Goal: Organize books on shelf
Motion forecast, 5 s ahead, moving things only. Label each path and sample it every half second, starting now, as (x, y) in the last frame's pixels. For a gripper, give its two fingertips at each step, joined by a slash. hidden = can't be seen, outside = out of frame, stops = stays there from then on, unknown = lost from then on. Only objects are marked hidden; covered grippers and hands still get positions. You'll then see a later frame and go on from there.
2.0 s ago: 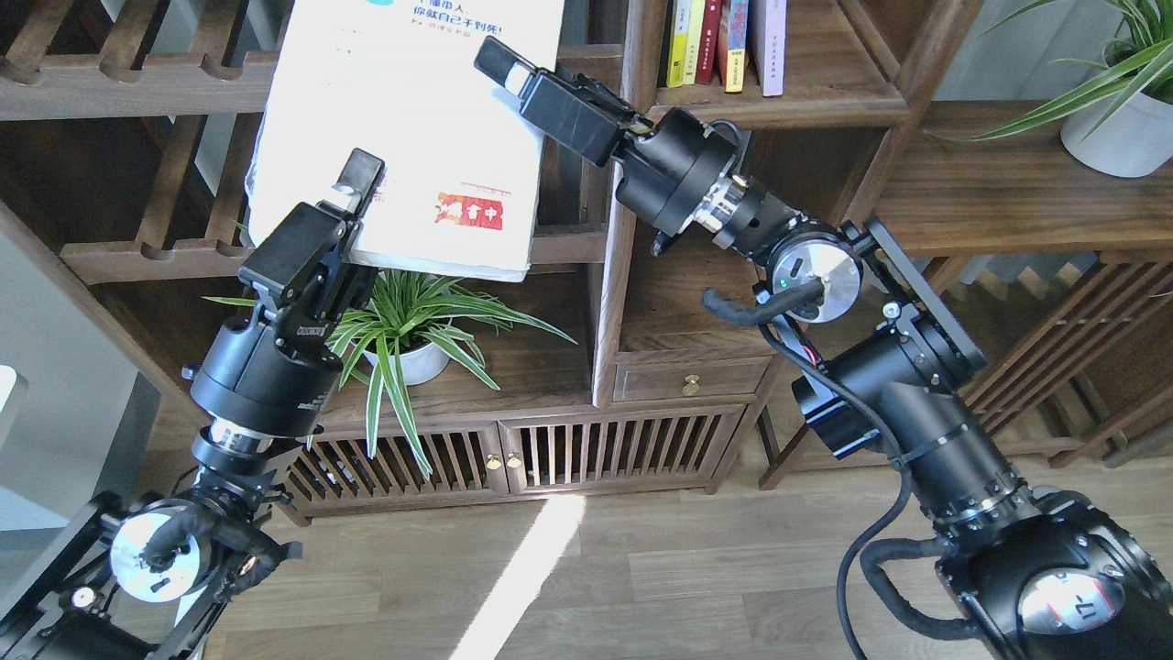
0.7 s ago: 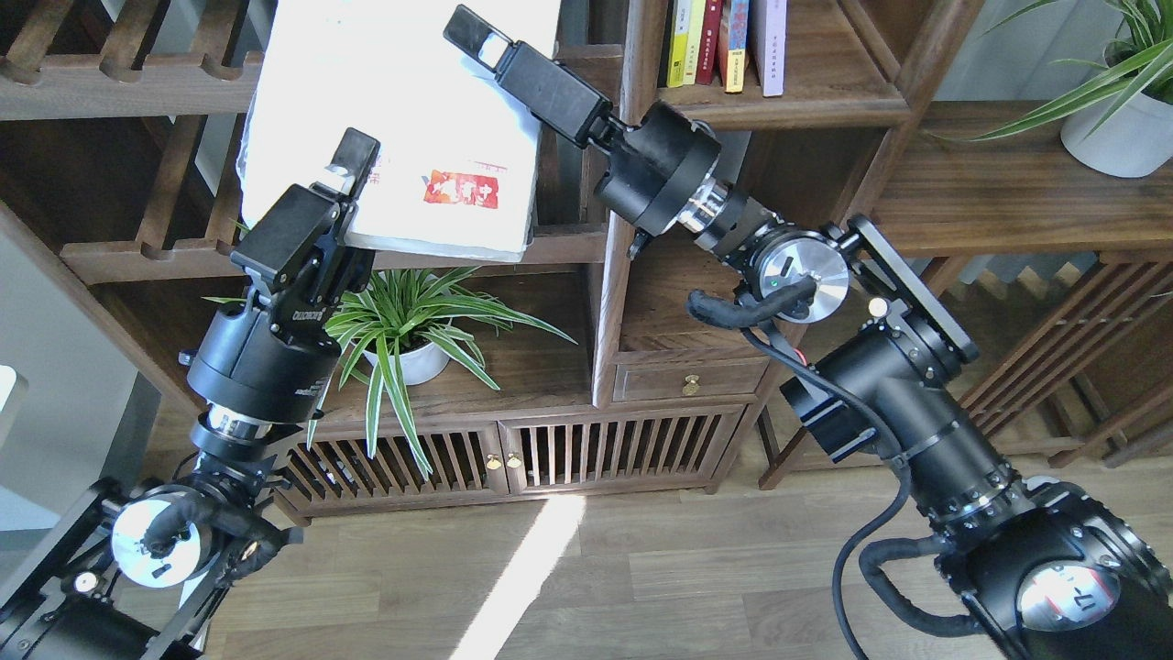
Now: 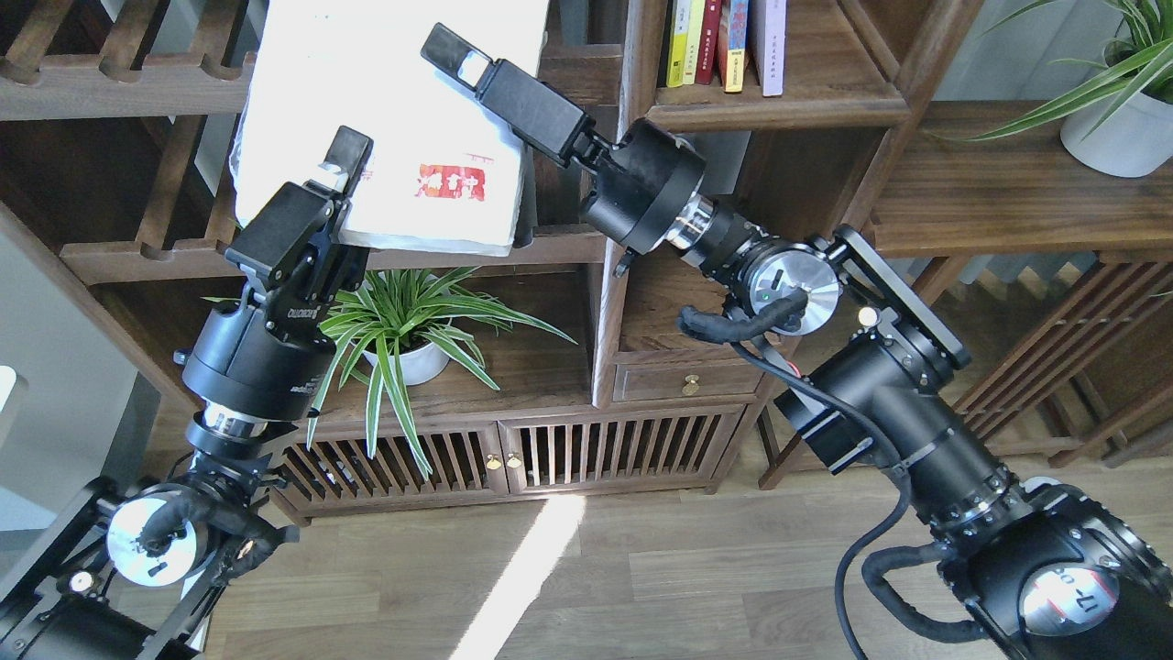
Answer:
white book with red label: (388, 95) (388, 95) (390, 100) (376, 112) (376, 115) (372, 119) (568, 102) (733, 83) (857, 56) (863, 41) (873, 27)
robot's left gripper: (403, 142)/(403, 142) (407, 135)/(407, 135) (385, 123)/(430, 148) (364, 146)/(451, 203) (284, 203)/(381, 250) (81, 261)/(191, 279) (31, 326)/(133, 337) (35, 346)/(136, 361) (65, 389)/(160, 405) (68, 398)/(165, 415) (72, 400)/(169, 418)
robot's right gripper: (445, 24)/(413, 80) (420, 41)/(404, 70) (422, 57)/(410, 78) (405, 87)/(394, 110) (409, 86)/(396, 110) (403, 90)/(391, 113) (565, 97)/(555, 118) (755, 47)/(744, 66) outside/(885, 8) outside outside

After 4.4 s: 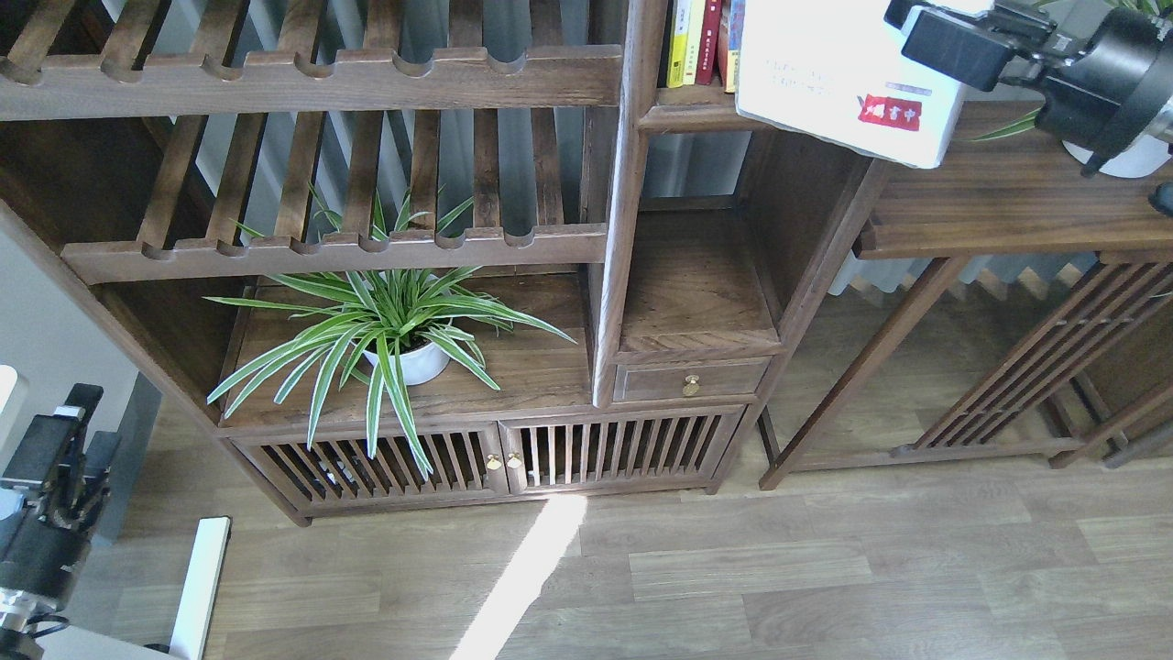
white book with red label: (861, 44) (872, 29) (882, 14) (881, 7) (867, 6) (853, 6) (858, 2) (847, 0) (832, 5) (820, 11) (812, 17)
robot's left gripper: (70, 398)/(167, 415) (72, 397)/(169, 414) (67, 406)/(166, 422) (60, 402)/(160, 417) (66, 407)/(165, 423) (70, 410)/(169, 426) (70, 413)/(169, 429) (72, 415)/(171, 431) (86, 419)/(184, 435) (80, 418)/(179, 433) (68, 429)/(168, 441)

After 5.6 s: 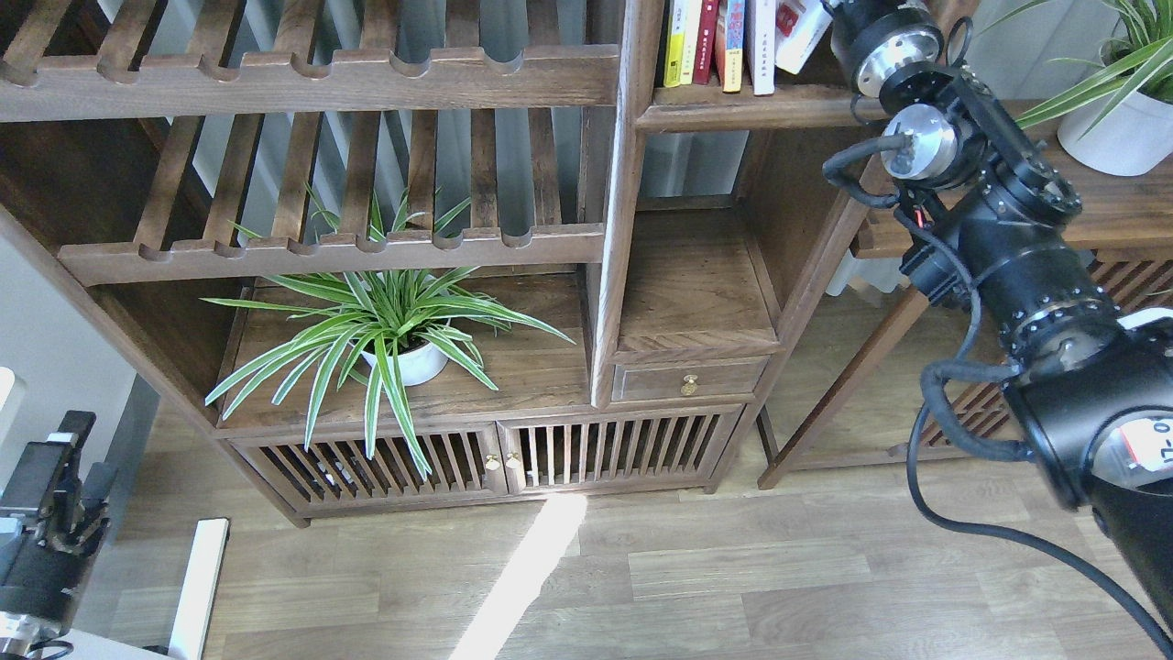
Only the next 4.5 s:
white book with red label: (803, 18) (781, 26) (763, 30) (755, 35) (765, 35) (782, 35) (789, 35) stops
lavender book: (762, 37) (748, 35) (725, 28) (716, 33) (727, 31) (743, 31) stops
blue and orange book: (731, 37) (728, 35) (702, 33) (685, 33) (698, 31) (722, 31) stops
red book: (707, 35) (706, 35) (680, 33) hidden hidden (702, 33) stops
robot's left gripper: (64, 427)/(165, 439) (64, 427)/(165, 438) (62, 427)/(163, 439) (66, 426)/(167, 438) (64, 426)/(165, 438) (67, 426)/(168, 438) (63, 419)/(165, 433) (56, 304)/(162, 335) (185, 123)/(285, 183) (406, 138)/(482, 210)
robot's right gripper: outside outside outside outside outside outside outside outside/(739, 80) (739, 114)/(686, 188) (707, 110)/(656, 187)

